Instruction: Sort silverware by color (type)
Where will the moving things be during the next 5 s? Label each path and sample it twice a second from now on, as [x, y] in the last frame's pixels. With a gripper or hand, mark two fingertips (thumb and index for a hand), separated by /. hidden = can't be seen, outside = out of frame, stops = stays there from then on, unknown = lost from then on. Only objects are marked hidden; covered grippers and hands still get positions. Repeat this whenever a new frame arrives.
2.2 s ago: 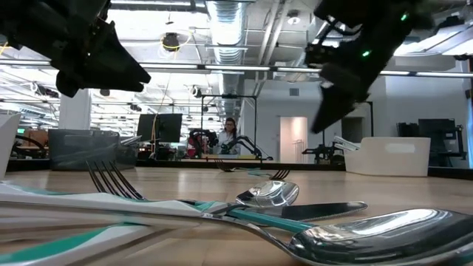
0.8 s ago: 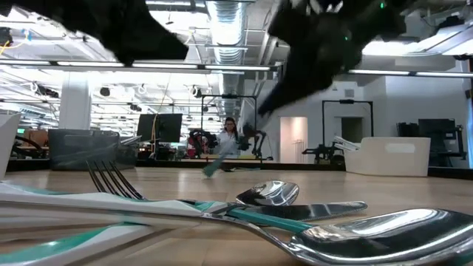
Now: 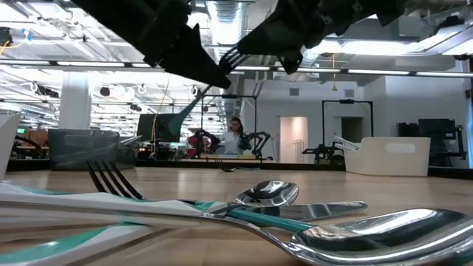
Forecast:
teal-handled fork: [205, 91] [128, 89] hidden hidden hidden hidden hidden hidden hidden hidden hidden
human hand: outside outside outside outside outside outside [432, 65]/[351, 63] [429, 78]/[361, 79] outside outside outside
robot's left gripper: [225, 84]/[228, 85] [182, 77]/[182, 77] [6, 59]/[6, 59] outside [4, 84]/[10, 77] [66, 84]/[73, 79] [77, 87]/[86, 83] [77, 90]/[87, 87] [84, 88]/[96, 83] [150, 87]/[160, 85] [195, 85]/[196, 85]
robot's right gripper: [241, 50]/[241, 50] [243, 50]/[245, 63] [250, 68]/[253, 77] [251, 69]/[253, 78] [249, 108]/[252, 110] [247, 151]/[245, 150] [241, 156]/[237, 155] [252, 160]/[246, 159] [247, 155]/[246, 155] [241, 132]/[241, 132] [248, 120]/[248, 120]

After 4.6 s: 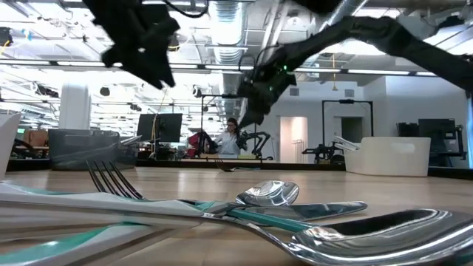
teal-handled fork: [237, 168] [237, 168] [237, 168] [237, 168] [253, 168] [274, 170] [295, 172] [303, 165] [302, 152] [302, 140] [280, 85]
robot's left gripper: [161, 88]/[171, 86] [196, 84]/[196, 84] [202, 86]/[202, 86] [210, 114]/[210, 114] [212, 110]/[212, 110] [198, 89]/[198, 89] [188, 94]/[188, 94] [177, 111]/[177, 111] [189, 107]/[189, 107] [165, 144]/[166, 146] [261, 79]/[264, 77]
robot's right gripper: [241, 125]/[241, 125] [252, 133]/[252, 133] [255, 156]/[255, 156] [251, 166]/[251, 166] [287, 174]/[287, 174] [300, 160]/[300, 160] [290, 173]/[293, 174] [291, 153]/[295, 155] [297, 181]/[301, 180] [287, 144]/[287, 145] [262, 65]/[262, 66]

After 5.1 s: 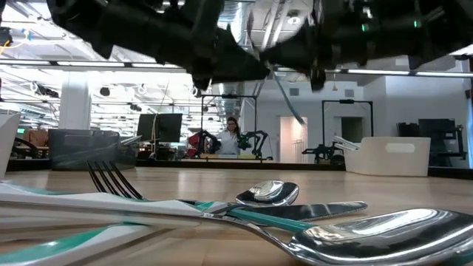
teal-handled fork: [275, 72] [268, 46] [258, 35] [248, 24] [176, 41] [33, 103] hidden hidden hidden hidden hidden
robot's left gripper: [265, 75]/[268, 73] [263, 74]/[269, 65] [274, 45]/[275, 41] [274, 37]/[274, 36] [182, 66]/[182, 66] outside outside outside outside outside [159, 58]/[160, 43]
robot's right gripper: [261, 55]/[262, 56] [257, 23]/[257, 24] outside outside [242, 9]/[244, 20] [250, 51]/[254, 64] [250, 52]/[255, 64] [248, 58]/[254, 69] [269, 72]/[272, 81] [444, 127]/[434, 139] outside

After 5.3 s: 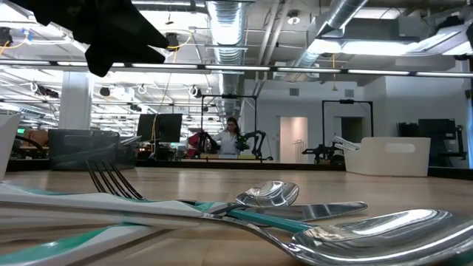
teal-handled utensil: hidden hidden hidden [253, 31] [248, 21] [244, 13] [196, 61] hidden hidden hidden hidden
robot's left gripper: [164, 58]/[168, 46] [165, 57]/[167, 47] [177, 69]/[180, 60] [227, 32]/[228, 15] [245, 15]/outside outside [214, 47]/[214, 47] outside outside outside [103, 97]/[92, 92]
robot's right gripper: outside outside [330, 82]/[330, 82] [244, 14]/[244, 14] outside outside outside outside outside/[245, 2] [267, 102]/[267, 110] [247, 97]/[239, 108]

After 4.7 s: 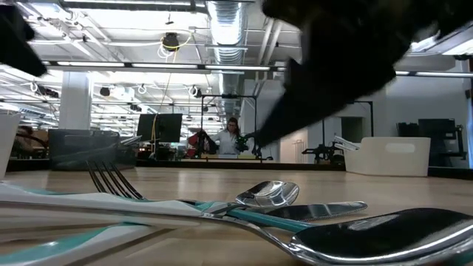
teal-handled fork: [211, 207] [211, 207] [220, 194] [229, 182] [224, 158] [145, 99] [33, 70] hidden hidden hidden hidden
small spoon with white and teal handle: [148, 201] [148, 201] [139, 188] [131, 175] [134, 159] [165, 148] [137, 197] [140, 197] [140, 197] [139, 196] [160, 168]
knife with white and teal handle: [188, 228] [188, 228] [186, 224] [183, 220] [180, 216] [174, 215] stops
large spoon with white and teal handle: [251, 229] [251, 229] [253, 230] [254, 231] [254, 233] [248, 239] stops
robot's left gripper: [46, 70]/[33, 58] [117, 129]/[103, 127] [119, 162]/[115, 155] [109, 180]/[106, 173] [117, 178]/[117, 178] [91, 73]/[91, 73] outside outside outside outside [89, 21]/[75, 16]
robot's right gripper: [267, 136]/[263, 141] [256, 123]/[247, 131] [260, 134]/[253, 140] [273, 144]/[266, 150] [277, 149]/[271, 154] [273, 155]/[270, 157] [263, 155]/[262, 158] [245, 144]/[247, 149] [246, 131]/[242, 138] [216, 193]/[210, 188] [214, 190]/[214, 190]

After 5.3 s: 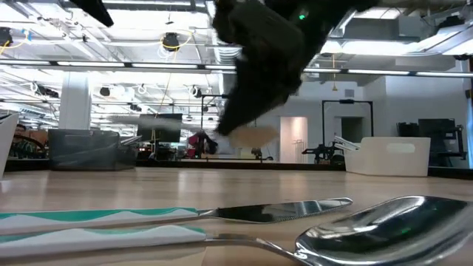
small spoon with white and teal handle: [194, 129] [324, 114] [337, 126] [350, 139] [361, 149] stops
knife with white and teal handle: [174, 215] [174, 215] [174, 215] [174, 215] [174, 215] [174, 215] [174, 215] [174, 215] [174, 215] [176, 213] [185, 206]
robot's left gripper: [112, 25]/[106, 20] [150, 74]/[150, 69] [162, 83]/[165, 77] [178, 100]/[175, 88] [191, 129]/[170, 109] [197, 180]/[182, 181] [203, 183]/[189, 183] [234, 159]/[231, 151] [163, 167]/[136, 162] [164, 218]/[150, 237] [163, 215]/[163, 217]
robot's right gripper: [223, 135]/[223, 135] [331, 115]/[331, 115] [370, 129]/[374, 128] [344, 129]/[351, 130] [347, 122]/[352, 125] [352, 111]/[356, 115] [351, 111]/[355, 114] [353, 109]/[357, 113] [359, 106]/[362, 111] [370, 103]/[371, 109] [366, 104]/[368, 110]

